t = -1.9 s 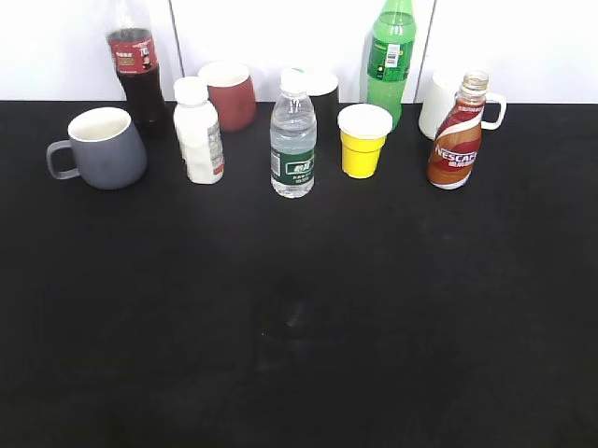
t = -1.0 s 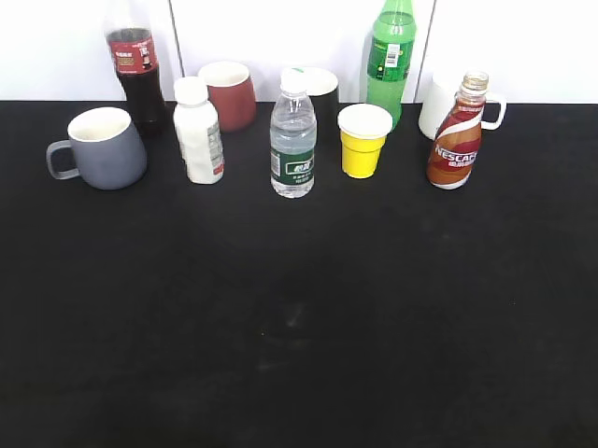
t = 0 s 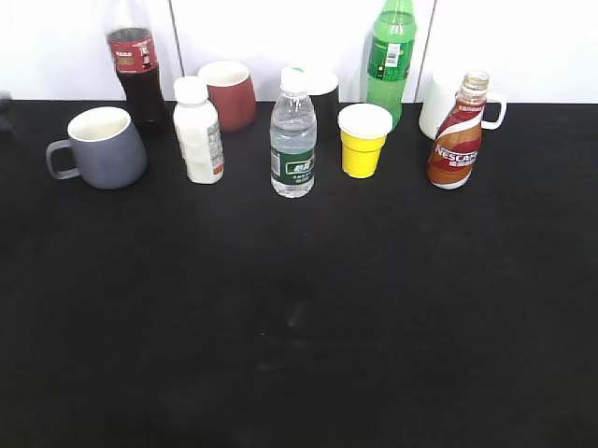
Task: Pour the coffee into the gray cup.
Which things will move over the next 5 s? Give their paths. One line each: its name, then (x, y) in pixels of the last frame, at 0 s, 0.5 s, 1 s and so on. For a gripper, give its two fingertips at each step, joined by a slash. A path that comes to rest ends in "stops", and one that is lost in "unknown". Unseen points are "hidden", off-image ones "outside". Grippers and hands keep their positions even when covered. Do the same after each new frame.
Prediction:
gray mug: (103, 149) (103, 149) (103, 149) (100, 149) (94, 148) (87, 148) (133, 160) (207, 192) (222, 200) (224, 203) (227, 205)
robot's left gripper: outside/(7, 108) outside/(42, 165) (4, 164)/(48, 163) (19, 160)/(60, 158) (42, 142)/(73, 142) (63, 152)/(67, 152) (67, 148)/(71, 149) (164, 172)/(169, 174) (166, 173)/(171, 175) (169, 174)/(174, 177) (174, 176)/(178, 179)
robot's right gripper: outside outside outside outside outside outside outside outside outside (486, 165)/(528, 161) (445, 165)/(491, 162)

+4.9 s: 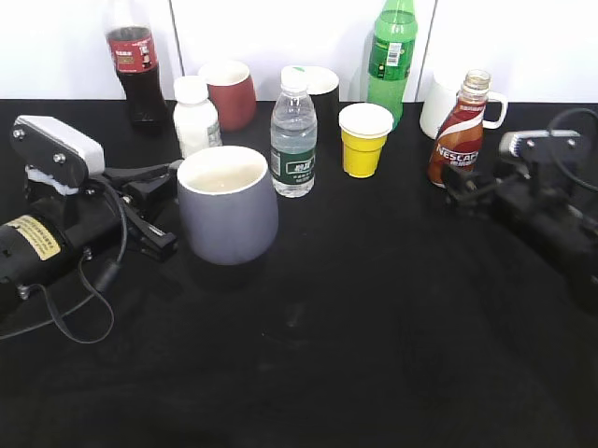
gray mug: (226, 204) (229, 208) (230, 209) (235, 217) (240, 224) (245, 238) (250, 253) (249, 253) (248, 253) stops
Nescafe coffee bottle: (458, 136) (458, 136) (458, 136) (412, 122) (365, 108) (344, 134) (323, 160) (321, 161) (319, 161) stops
robot's left gripper: (171, 175)/(175, 177) (175, 177)/(179, 180) (176, 178)/(181, 180) (176, 178)/(181, 180) (189, 185)/(194, 188) (196, 195)/(200, 199) (204, 200)/(208, 205) (195, 196)/(200, 201) (198, 205)/(202, 210) stops
robot's right gripper: (452, 172)/(499, 170) (435, 155)/(477, 152) (429, 147)/(467, 145) (438, 151)/(473, 146) (326, 150)/(360, 126) (308, 168)/(331, 125) (321, 164)/(332, 120) (323, 161)/(329, 118) (325, 160)/(329, 118) (325, 154)/(327, 112) (324, 151)/(326, 109)

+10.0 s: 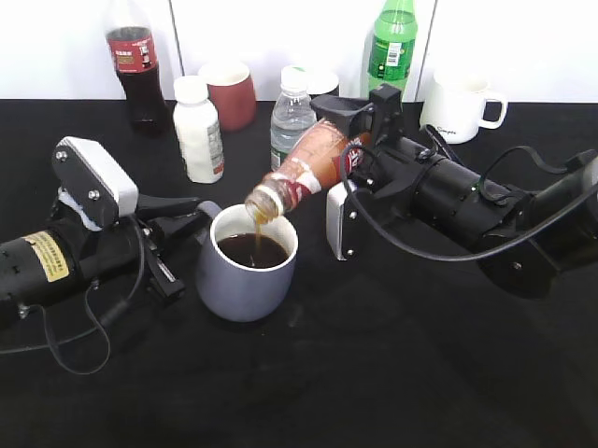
gray mug: (245, 261) (234, 234) (191, 204) (149, 174) (117, 152) stops
Nescafe coffee bottle: (313, 161) (328, 126) (341, 112) (353, 98) (364, 87) (370, 83) (412, 86) (473, 94) (463, 125) (454, 138) (453, 139)
robot's left gripper: (196, 208)/(202, 214) (179, 188)/(186, 193) (57, 160)/(65, 162) (50, 149)/(58, 150) (65, 140)/(75, 140) (44, 161)/(74, 162) (54, 129)/(90, 137) (109, 137)/(142, 148) (114, 147)/(146, 158) (116, 148)/(148, 159) (81, 244)/(126, 253)
robot's right gripper: (323, 145)/(323, 104) (309, 145)/(337, 106) (310, 134)/(346, 111) (320, 126)/(358, 107) (322, 125)/(360, 106) (330, 121)/(369, 104) (377, 158)/(416, 149) (468, 124)/(507, 123) (427, 151)/(462, 146) (440, 179)/(485, 174) (485, 232)/(537, 231)

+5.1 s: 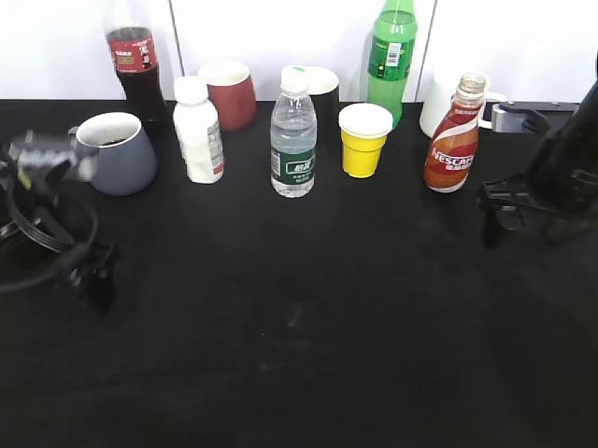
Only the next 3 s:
robot's left gripper: (61, 296)/(110, 303) outside outside stops
robot's right gripper: (494, 244)/(547, 244) outside outside stops

